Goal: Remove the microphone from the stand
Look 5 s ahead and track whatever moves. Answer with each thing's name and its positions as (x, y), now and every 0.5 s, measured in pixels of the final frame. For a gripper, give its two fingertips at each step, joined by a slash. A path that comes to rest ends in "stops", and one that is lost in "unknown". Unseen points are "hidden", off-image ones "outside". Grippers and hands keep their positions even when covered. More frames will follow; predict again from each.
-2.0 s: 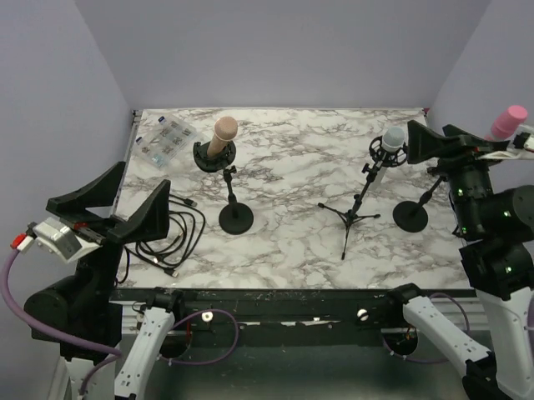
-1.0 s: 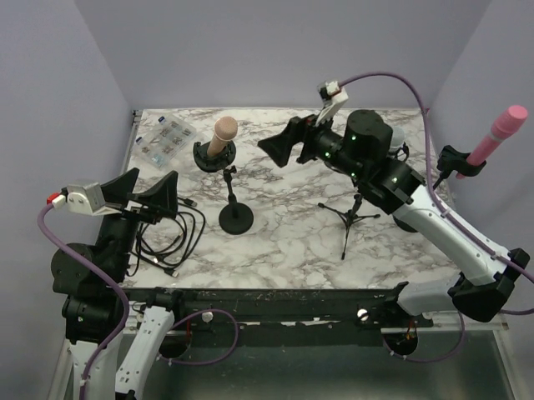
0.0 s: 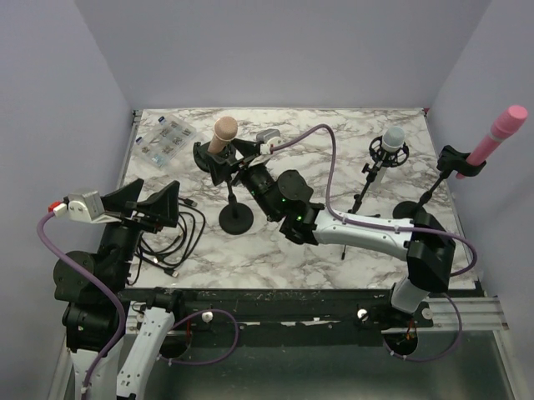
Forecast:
beige microphone: (220, 139) (220, 139) (220, 138) (228, 101) (240, 99) (264, 167) (283, 172) (285, 161) stops
robot's left gripper: (142, 178)/(175, 179) (142, 180)/(175, 182) (143, 181)/(176, 182) (145, 180)/(177, 180) (147, 177)/(179, 177) (157, 177)/(187, 177) (156, 180)/(186, 181) (151, 185)/(182, 186) (151, 185)/(182, 185) (153, 184)/(184, 185) (160, 183)/(189, 184)
robot's right gripper: (204, 152)/(230, 140) (204, 145)/(226, 136) (210, 140)/(222, 135) (207, 123)/(220, 117) (229, 99)/(244, 93) (259, 184)/(271, 178) (276, 169)/(286, 166) (277, 157)/(287, 154) (275, 161)/(283, 157) (273, 163)/(281, 159) (265, 163)/(283, 154)

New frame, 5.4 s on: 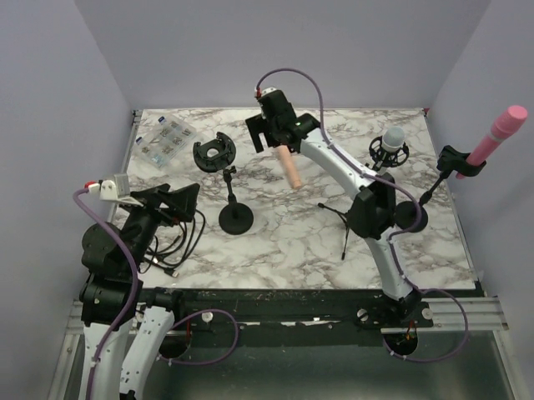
robot's left gripper: (170, 183)/(197, 182) (191, 183)/(212, 177) (198, 171)/(211, 163) (199, 181)/(213, 176) (196, 183)/(213, 181) (197, 183)/(214, 181) stops
robot's right gripper: (259, 145)/(284, 134) (251, 165)/(276, 157) (249, 168)/(274, 161) (230, 174)/(246, 170) (223, 175)/(236, 173) (223, 173)/(230, 172) (222, 174)/(228, 173) (224, 184)/(230, 183) (225, 192)/(231, 192) (231, 212)/(250, 206) (223, 213)/(245, 201)

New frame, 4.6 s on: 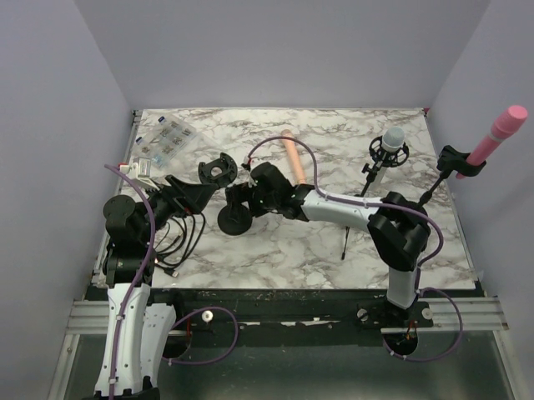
black round-base stand with shock mount: (227, 195) (227, 195) (228, 193) (224, 177) (226, 161) (227, 154) stops
robot's left gripper: (197, 185)/(215, 184) (197, 187)/(215, 186) (197, 189)/(216, 188) (191, 185)/(214, 186) (192, 185)/(215, 187) (194, 185)/(216, 186) (225, 183)/(241, 188) (288, 191)/(303, 211) (346, 178)/(363, 199) (370, 171)/(381, 185) (363, 185)/(364, 186)
robot's right gripper: (230, 216)/(252, 207) (224, 204)/(244, 194) (224, 194)/(232, 190) (221, 172)/(228, 169) (222, 153)/(229, 151) (224, 157)/(249, 147) (266, 163)/(292, 150) (311, 160)/(338, 148) (355, 159)/(383, 150) (358, 161)/(386, 153) (354, 163)/(383, 155)

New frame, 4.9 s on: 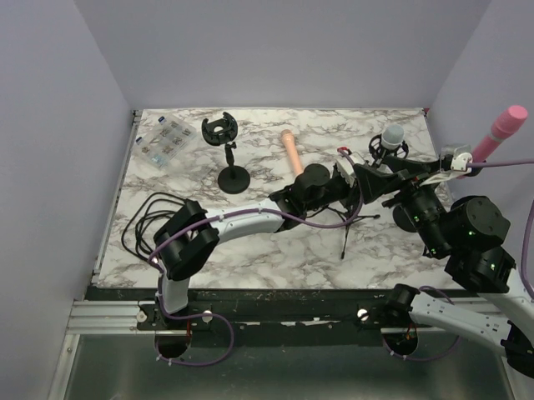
white microphone: (385, 154) (355, 162) (315, 162) (294, 162) (296, 162) (297, 162) (297, 162) (297, 162) (299, 150) (312, 115) hidden
black tripod stand with shock mount: (361, 193) (335, 199) (303, 200) (285, 201) stops
robot's left gripper: (368, 183)/(370, 185) (339, 192)/(340, 193) (295, 197)/(296, 198) (283, 196)/(286, 198) (263, 197)/(284, 212) (216, 161)/(248, 177) (196, 155)/(233, 169) (176, 160)/(215, 171) stops
robot's right gripper: (355, 163)/(384, 155) (345, 164)/(375, 156) (321, 164)/(351, 155) (291, 158)/(323, 147) (288, 155)/(321, 146) (287, 152)/(318, 143) (285, 151)/(312, 144) (288, 148)/(307, 143) (290, 132)/(310, 127) (307, 94)/(330, 90) (324, 67)/(349, 67)

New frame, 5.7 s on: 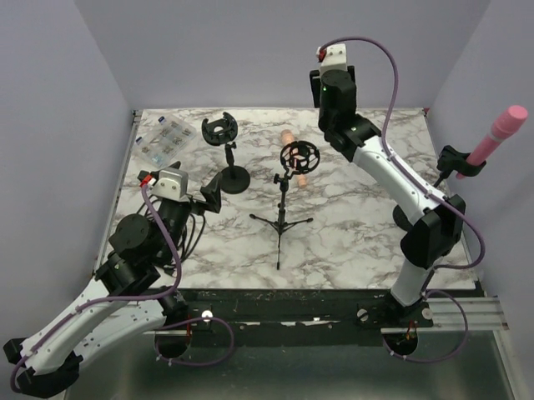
white microphone: hidden (329, 147) (322, 160) (316, 157) stops
robot's left gripper: (182, 162)/(220, 172) (187, 162)/(225, 173) (190, 162)/(227, 173) (194, 162)/(230, 174) (196, 162)/(232, 174) (195, 163)/(232, 174) (197, 163)/(233, 175) (197, 164)/(233, 175) (197, 163)/(233, 175) (202, 164)/(237, 177) (208, 166)/(242, 179)
robot's right gripper: (326, 87)/(345, 84) (318, 129)/(333, 126) (311, 140)/(324, 138) (305, 137)/(318, 135) (302, 141)/(315, 139) (299, 141)/(318, 138) (302, 132)/(326, 130) (309, 159)/(331, 165) (293, 181)/(300, 192) (287, 190)/(291, 199) (282, 194)/(287, 204)

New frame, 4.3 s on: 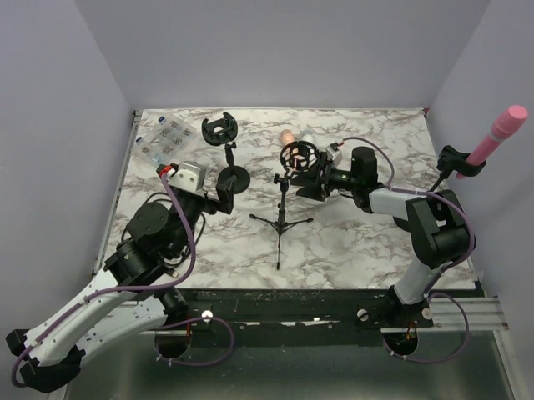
robot's left gripper: (199, 163)/(235, 176) (204, 165)/(239, 178) stops
robot's right gripper: (291, 183)/(296, 193) (286, 192)/(290, 201) (280, 195)/(285, 203) (276, 201)/(281, 208) (275, 206)/(276, 207) (272, 207)/(272, 209) (272, 201)/(275, 211) (276, 198)/(286, 207) (274, 200)/(283, 207) (272, 205)/(280, 211) (273, 210)/(274, 210)

